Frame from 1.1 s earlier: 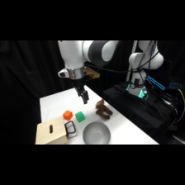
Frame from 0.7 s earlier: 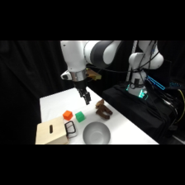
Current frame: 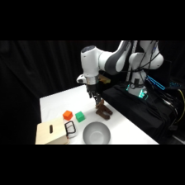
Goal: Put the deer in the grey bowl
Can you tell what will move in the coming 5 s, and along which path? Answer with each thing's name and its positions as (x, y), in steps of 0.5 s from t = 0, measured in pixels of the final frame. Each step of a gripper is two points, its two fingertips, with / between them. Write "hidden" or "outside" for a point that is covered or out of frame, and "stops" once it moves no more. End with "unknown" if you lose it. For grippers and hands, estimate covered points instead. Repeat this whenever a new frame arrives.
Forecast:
brown plush deer: (103, 110) (103, 110) (103, 110) (103, 110) (102, 110) (102, 111) (99, 108) (95, 104) (96, 111) (98, 123) (98, 133)
gripper: (91, 97)/(97, 104) (93, 100)/(100, 106) (94, 103)/(101, 108) (96, 105)/(103, 110) (98, 108)/(103, 111) (100, 109)/(101, 110) (99, 105)/(99, 106) (95, 101)/(96, 101) (95, 106)/(96, 106) (96, 118)/(97, 119) (94, 126)/(98, 129)

